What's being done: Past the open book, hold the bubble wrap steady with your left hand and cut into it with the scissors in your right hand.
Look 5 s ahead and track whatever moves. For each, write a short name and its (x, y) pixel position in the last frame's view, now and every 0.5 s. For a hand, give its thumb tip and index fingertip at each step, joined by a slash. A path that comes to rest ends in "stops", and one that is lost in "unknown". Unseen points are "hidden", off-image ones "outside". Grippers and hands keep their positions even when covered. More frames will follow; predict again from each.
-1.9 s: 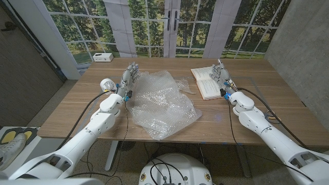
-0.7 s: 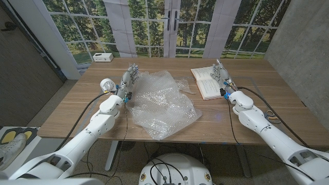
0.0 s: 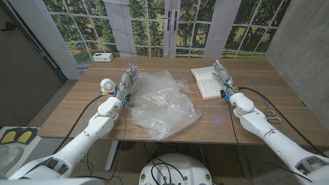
left robot hand: (130, 66)/(133, 64) (131, 67)/(135, 65) (133, 67)/(137, 65) (134, 67)/(138, 65) (135, 67)/(139, 65) (135, 68)/(140, 66) (135, 69)/(140, 67) (134, 71)/(139, 69) (133, 73)/(138, 71) stops
right robot hand: (215, 65)/(216, 60) (216, 66)/(215, 62) (215, 64)/(216, 62) (211, 65)/(216, 62) (211, 67)/(218, 62) (211, 71)/(218, 62) (210, 75)/(218, 63) (211, 78)/(218, 64) (210, 80)/(218, 65) (211, 83)/(218, 66) (212, 85)/(218, 67)

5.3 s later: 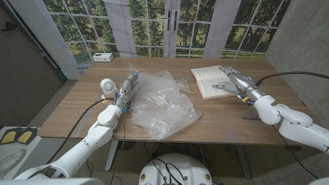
left robot hand: (132, 74)/(137, 71) (133, 74)/(138, 71) (134, 73)/(139, 71) (135, 73)/(140, 71) (135, 74)/(141, 71) (135, 75)/(140, 73) (134, 77)/(140, 74) (133, 78)/(139, 75) (133, 79)/(139, 76) stops
right robot hand: (212, 86)/(218, 67) (214, 88)/(220, 68) (216, 89)/(223, 69) (218, 91)/(224, 71) (219, 92)/(224, 73) (220, 92)/(225, 74) (221, 93)/(226, 76) (222, 94)/(227, 77) (223, 95)/(228, 78) (225, 97)/(229, 80) (226, 97)/(230, 81)

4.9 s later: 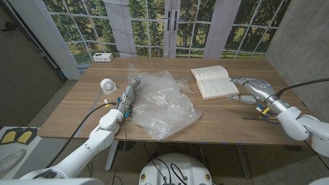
right robot hand: (226, 97)/(230, 81) (228, 99)/(231, 82) (230, 101)/(232, 84) (231, 103)/(233, 86) (233, 104)/(234, 88) (237, 106)/(235, 89) (239, 108)/(235, 89) (241, 109)/(236, 90) (244, 111)/(236, 90) (245, 113)/(237, 92) (247, 114)/(238, 94)

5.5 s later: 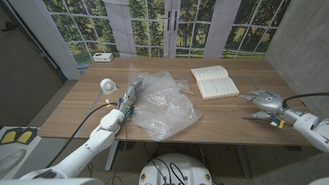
right robot hand: (249, 116)/(239, 96) (249, 117)/(239, 97) (250, 119)/(239, 99) (252, 119)/(240, 99) (253, 119)/(241, 100) (255, 119)/(243, 101) (258, 119)/(245, 102) (259, 120)/(246, 103) (260, 120)/(247, 104) stops

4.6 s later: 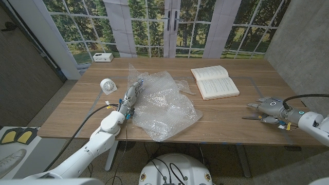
robot's right hand: (260, 116) (261, 117) (261, 118) (261, 118) (262, 119) (261, 120) (259, 122) (257, 124) (257, 124) (258, 122) (259, 113)

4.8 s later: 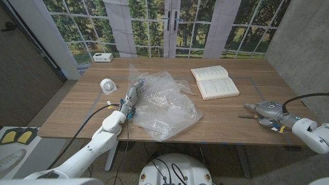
scissors: (262, 118) (263, 112) (263, 106) (264, 102) (262, 97) (259, 93) (255, 87) (250, 83) (245, 78) (240, 75) (234, 73)
left robot hand: (136, 82)/(143, 79) (136, 82)/(143, 79) (136, 82)/(143, 79) (136, 82)/(143, 78) (136, 81)/(143, 77) (136, 80)/(143, 76) (135, 78)/(143, 74) (135, 77)/(143, 72) (135, 76)/(142, 71) stops
right robot hand: (258, 120)/(244, 105) (259, 115)/(244, 99) (260, 109)/(245, 93) (260, 104)/(247, 88) (258, 99)/(247, 81) (256, 94)/(247, 75) (252, 88)/(247, 68) (248, 83)/(247, 61) (243, 79)/(248, 56) (240, 75)/(245, 54) (234, 72)/(240, 53)

